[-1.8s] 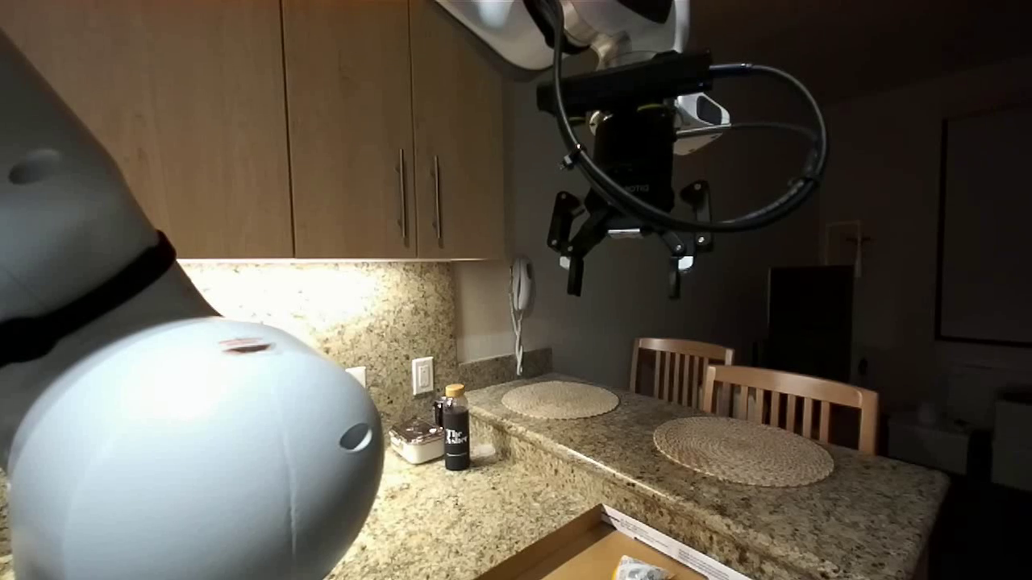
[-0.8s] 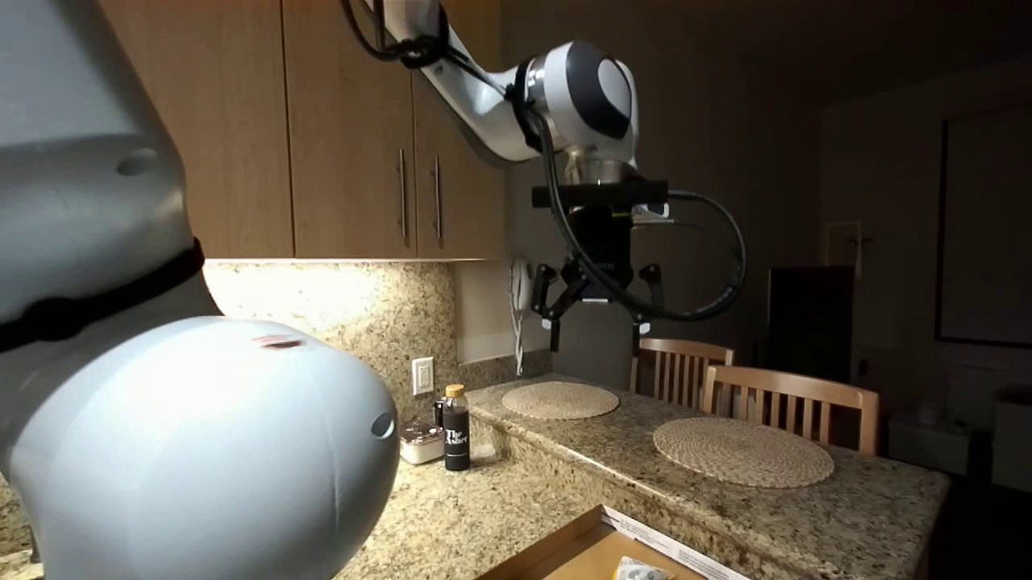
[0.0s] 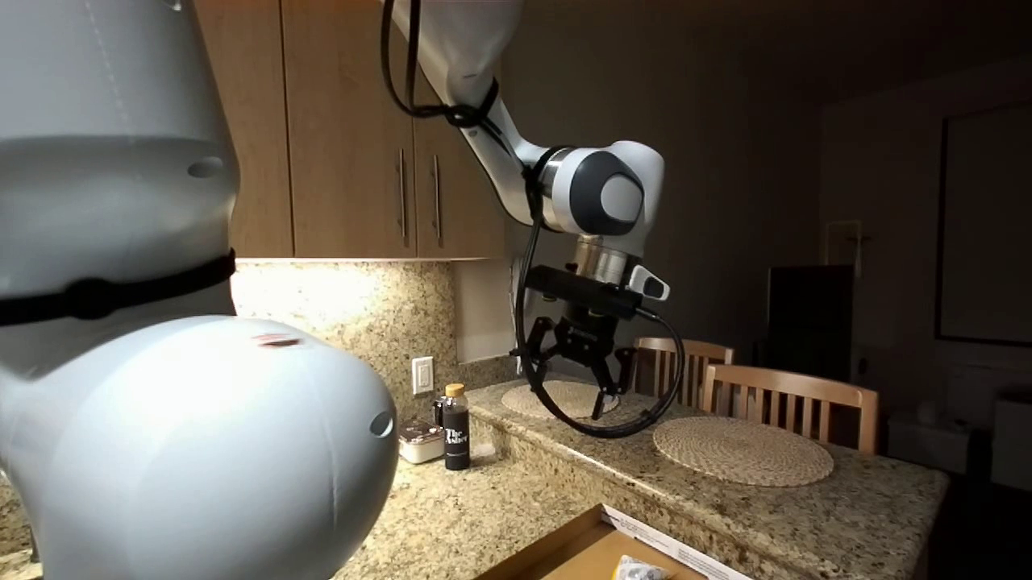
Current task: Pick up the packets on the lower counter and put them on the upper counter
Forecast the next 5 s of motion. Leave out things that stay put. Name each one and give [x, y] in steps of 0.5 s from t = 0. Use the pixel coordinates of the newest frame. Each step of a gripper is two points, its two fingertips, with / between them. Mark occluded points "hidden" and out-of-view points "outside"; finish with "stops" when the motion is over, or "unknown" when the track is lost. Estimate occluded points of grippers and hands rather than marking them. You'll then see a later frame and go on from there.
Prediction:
gripper: [594, 419]/[538, 394] [567, 444]/[522, 414] [567, 525]/[529, 487] [630, 550]/[594, 507] [620, 531]/[585, 493] outside/[606, 535] outside/[579, 573] outside/[594, 574] outside outside [630, 578]/[629, 578]

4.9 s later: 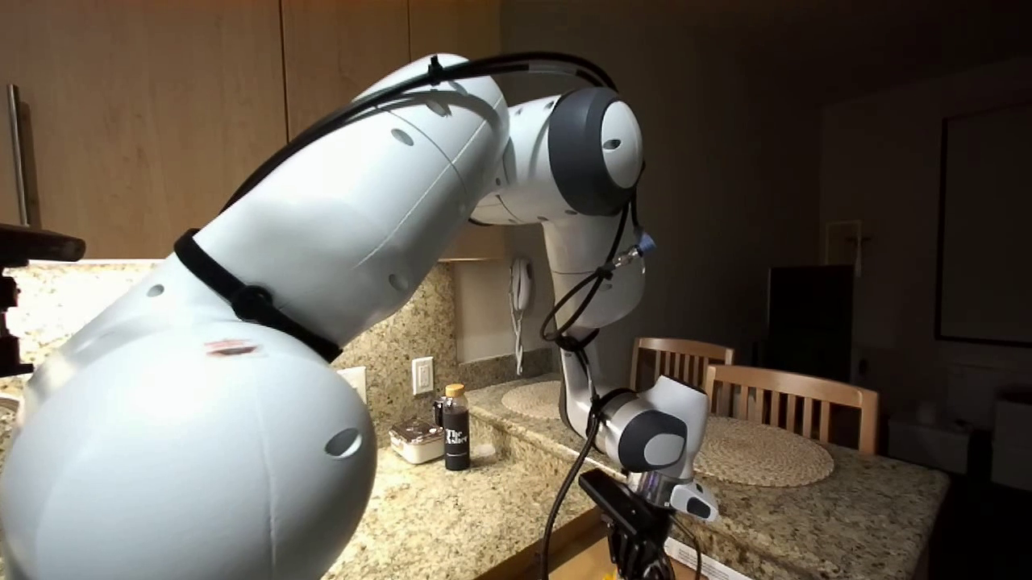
orange snack packet: [622, 578] [637, 513] [674, 450] [719, 427] [727, 434] [720, 436] [721, 433] [728, 428] [728, 424] [719, 419] [715, 413]
gripper: outside [643, 506]/[642, 504] [681, 433]/[681, 432] [734, 406]/[727, 400] [740, 419]/[716, 402] [725, 424]/[693, 398] [726, 423]/[694, 398] [737, 415]/[708, 394] [734, 409]/[707, 388] [727, 406]/[715, 397] [721, 397]/[717, 394]

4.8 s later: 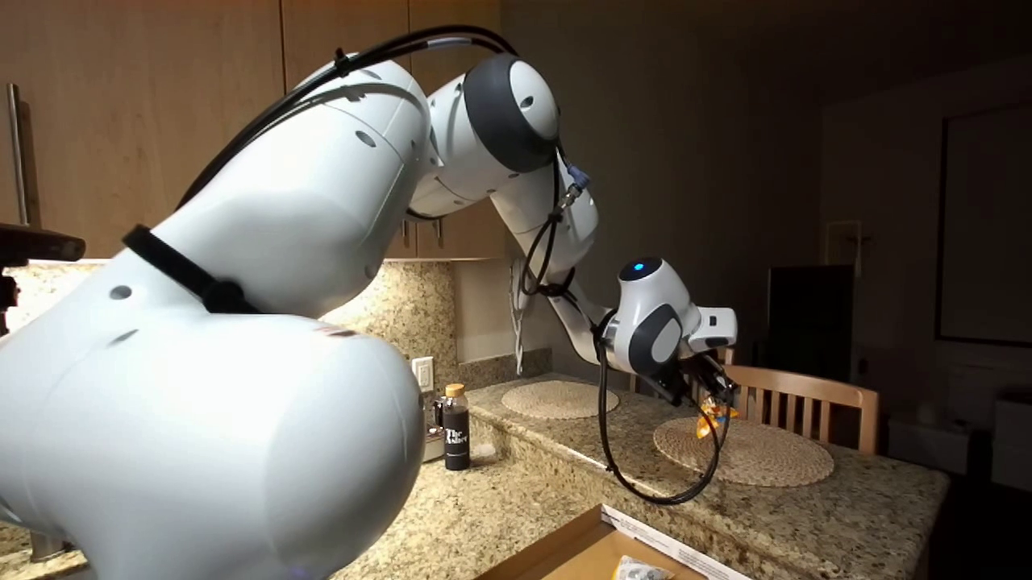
orange snack packet: [716, 416] [714, 408] [714, 420] [727, 438] [724, 443] [701, 435] [677, 426] [681, 433] [703, 456] [730, 475] [747, 482]
gripper: [723, 402]/[721, 400] [721, 393]/[708, 384] [717, 407]/[691, 385] [740, 426]/[710, 401] [730, 443]/[702, 421] [684, 435]/[659, 413] [681, 413]/[655, 386] [695, 415]/[671, 388] [712, 444]/[690, 414] [745, 473]/[726, 442] [783, 473]/[763, 445]

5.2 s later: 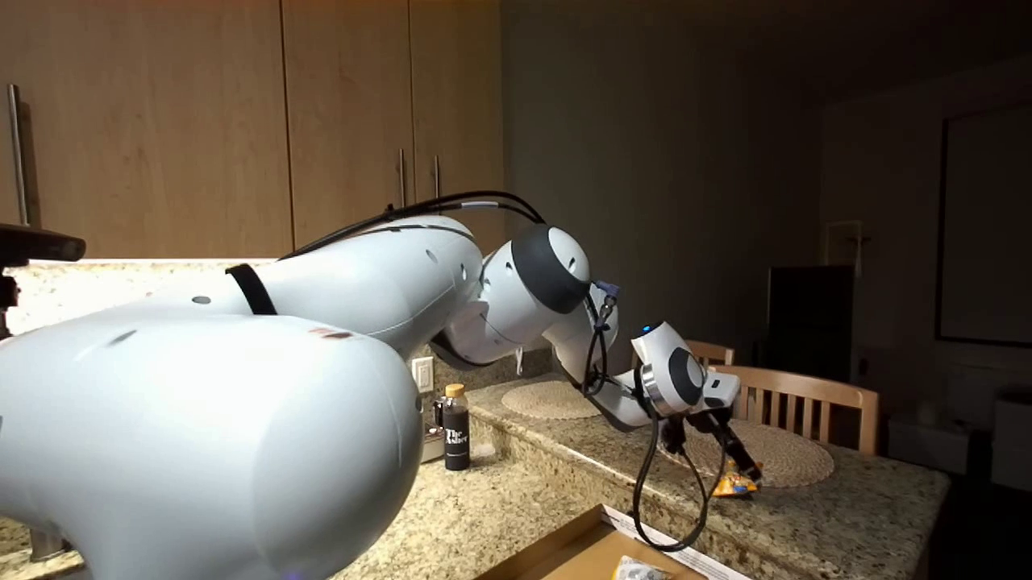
orange snack packet: [734, 483] [711, 476] stops
gripper: [756, 477]/[737, 452] [714, 459]/[693, 436] [709, 453]/[683, 426] [699, 487]/[662, 461] [711, 523]/[660, 507] [710, 524]/[659, 510] [693, 539]/[647, 520] [681, 577]/[642, 545] [680, 574]/[641, 543] outside/[640, 553] outside/[643, 568]

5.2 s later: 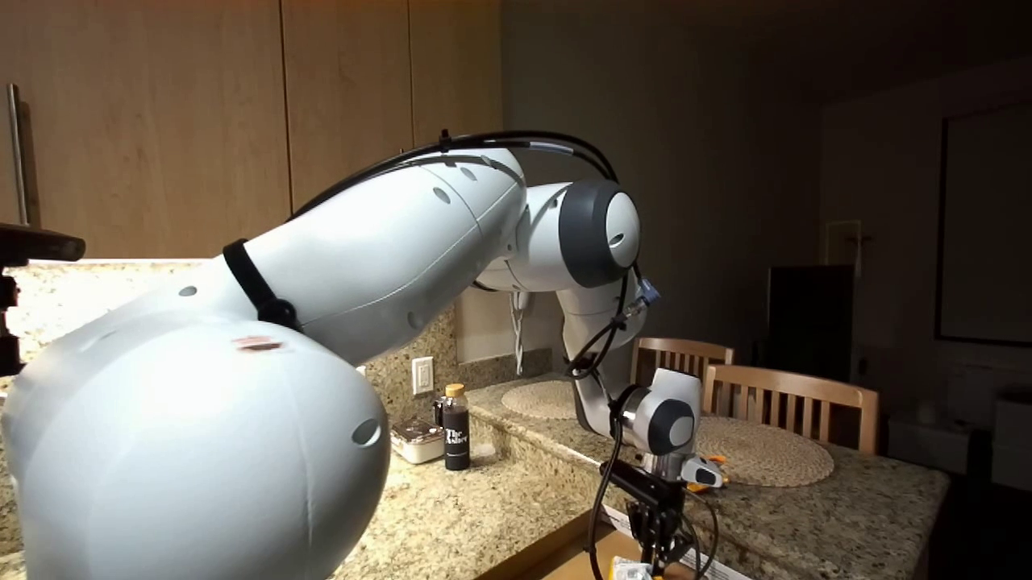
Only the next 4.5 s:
silver snack packet: [637, 575] [637, 571] [636, 558] [635, 509] [642, 464] [653, 462] [665, 460] [672, 459] hidden hidden
gripper: [658, 578]/[647, 570] [650, 575]/[647, 573] [654, 552]/[651, 550] [646, 499]/[642, 497] [658, 440]/[656, 439] [685, 418]/[679, 412] [693, 433]/[677, 415] [716, 467]/[684, 449] [712, 524]/[663, 519] [721, 526]/[661, 530]

